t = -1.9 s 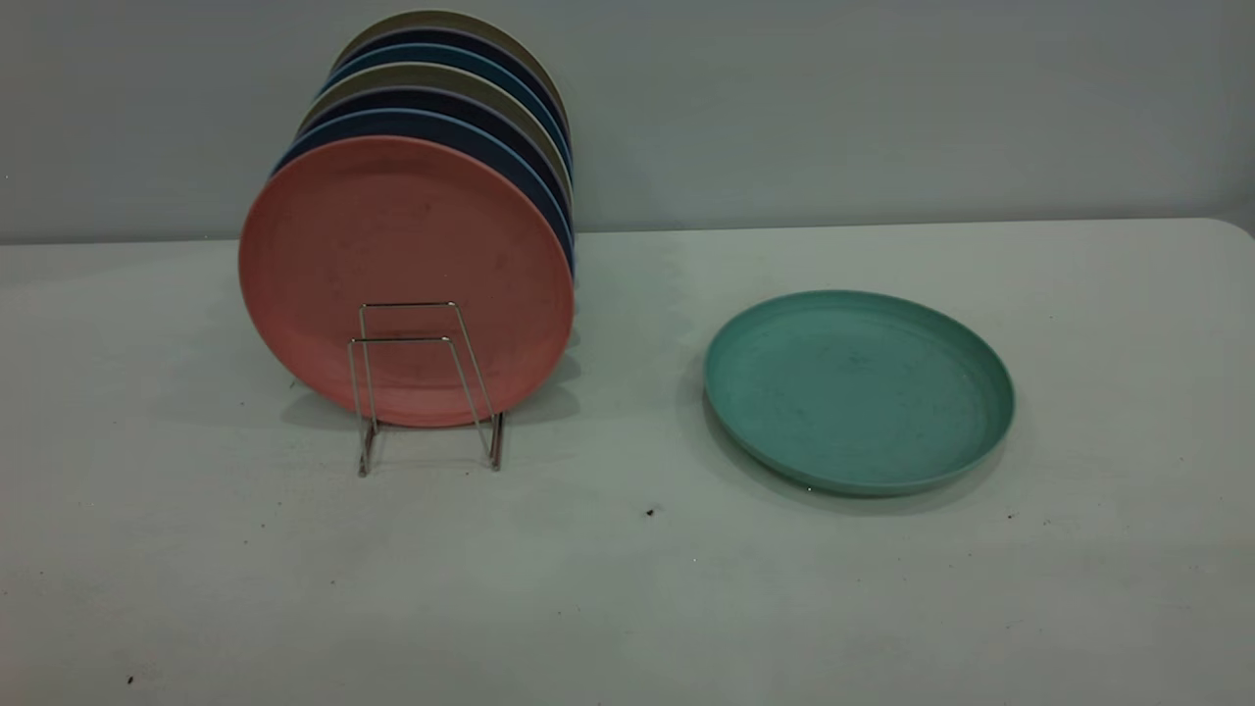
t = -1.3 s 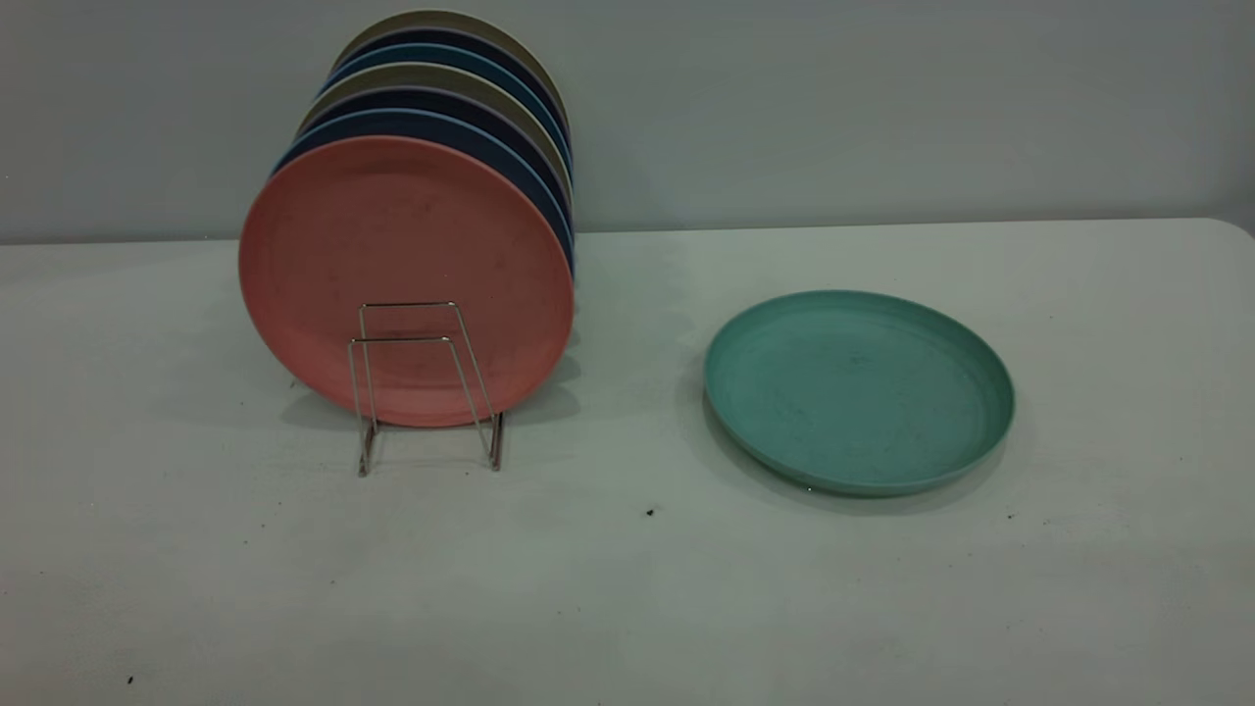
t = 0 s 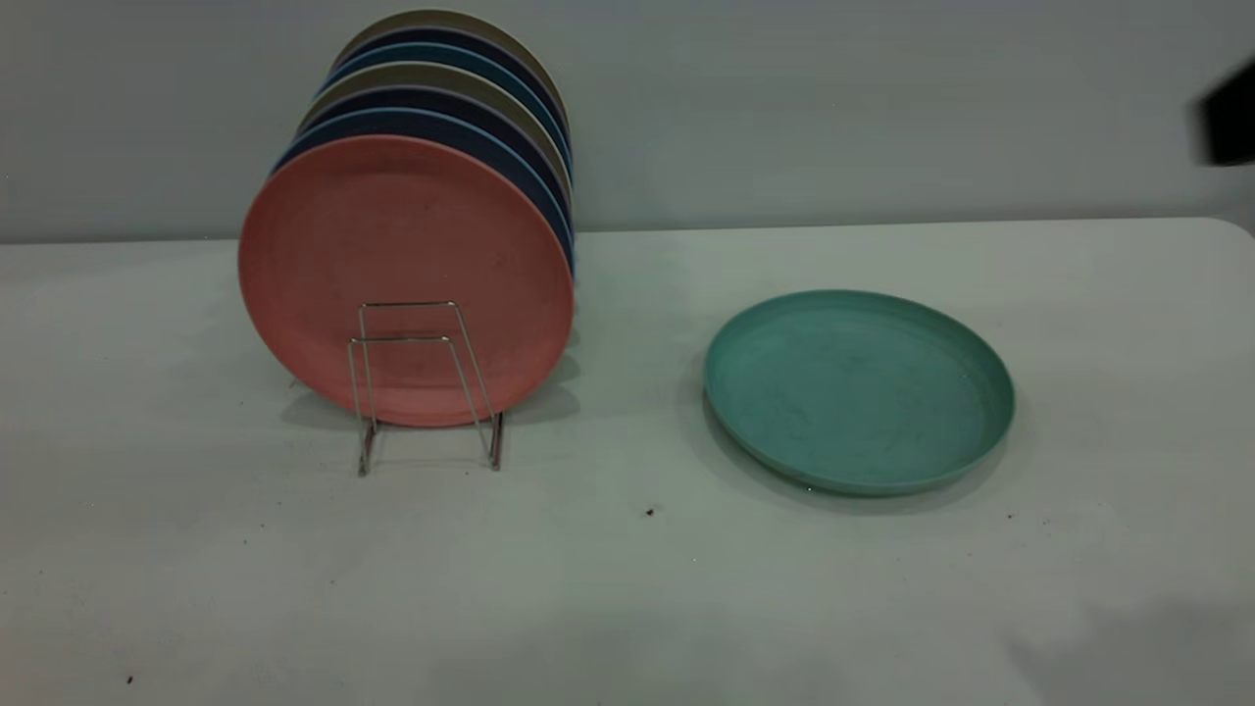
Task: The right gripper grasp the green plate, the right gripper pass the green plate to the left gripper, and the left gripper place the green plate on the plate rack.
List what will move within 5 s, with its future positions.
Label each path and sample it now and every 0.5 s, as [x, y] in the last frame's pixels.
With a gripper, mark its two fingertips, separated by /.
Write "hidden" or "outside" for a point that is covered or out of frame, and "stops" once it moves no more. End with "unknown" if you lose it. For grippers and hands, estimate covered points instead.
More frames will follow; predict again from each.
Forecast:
green plate: [859, 390] [859, 390] [859, 390] [859, 390] [837, 392] [911, 424] [733, 429] [502, 418] [402, 345] [308, 269] [303, 128]
robot's left gripper: outside outside/[5, 100] outside outside outside/[31, 93] [172, 287]/[232, 241] [294, 385]/[344, 337] [305, 398]/[354, 353] [315, 373]/[323, 367] [260, 240]/[263, 247] outside
robot's right gripper: [1192, 148]/outside [1012, 303]/[1072, 314] [1008, 368]/[1052, 384] [978, 383]/[1020, 404] [959, 405]/[964, 407] [1027, 368]/[1028, 368] [850, 345]/[851, 345] [665, 340]/[665, 340] [648, 310]/[683, 325] [852, 254]/[889, 295] [917, 270]/[951, 302]

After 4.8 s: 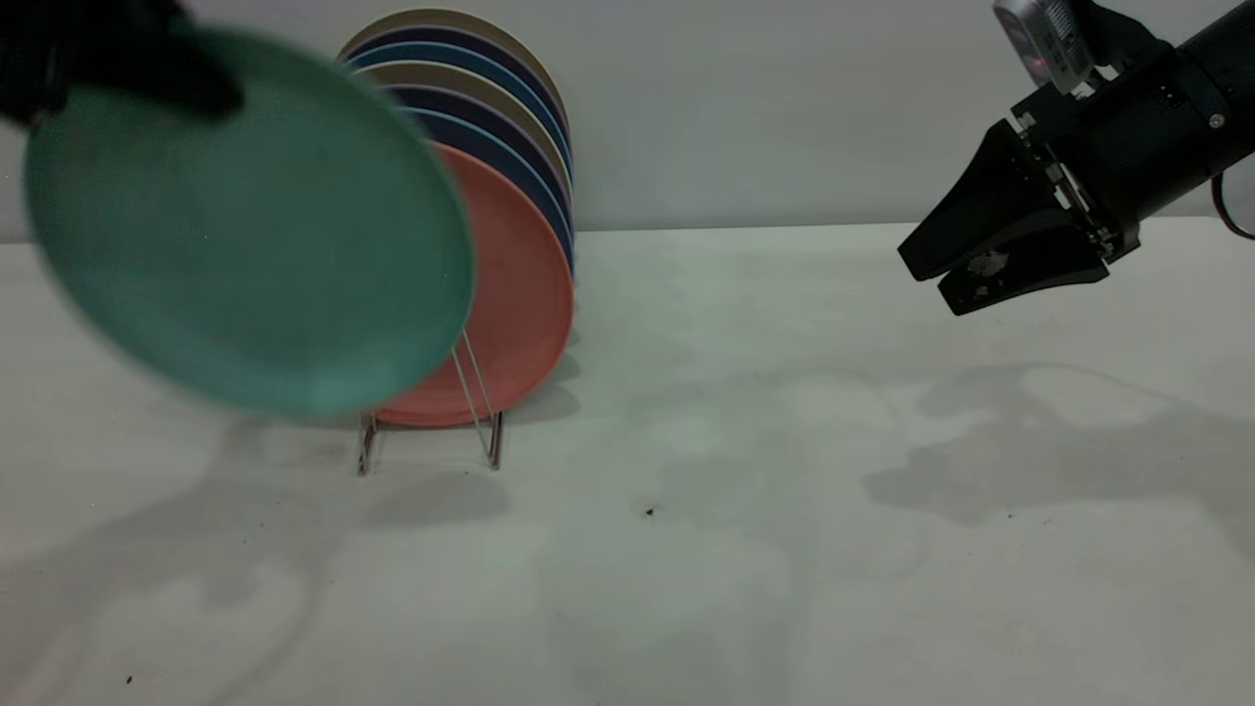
green plate: [251, 224] [321, 107] [316, 129] [330, 189] [359, 248] [385, 275] [410, 299] [424, 312] stops
robot's left gripper: [240, 70]/[240, 81] outside outside/[287, 2] [308, 75]/[310, 86] [336, 150]/[339, 159] [344, 143]/[350, 171] [360, 111]/[367, 148] [361, 81]/[375, 119] [194, 18]/[255, 3] outside/[11, 15] outside
robot's right gripper: [913, 268]/[946, 300] [918, 271]/[952, 302] [919, 272]/[953, 303] [923, 278]/[957, 308] [924, 280]/[958, 309] [924, 280]/[959, 310] [928, 285]/[963, 315] [923, 278]/[956, 312] [998, 247]/[1050, 261] [1111, 11]/outside outside

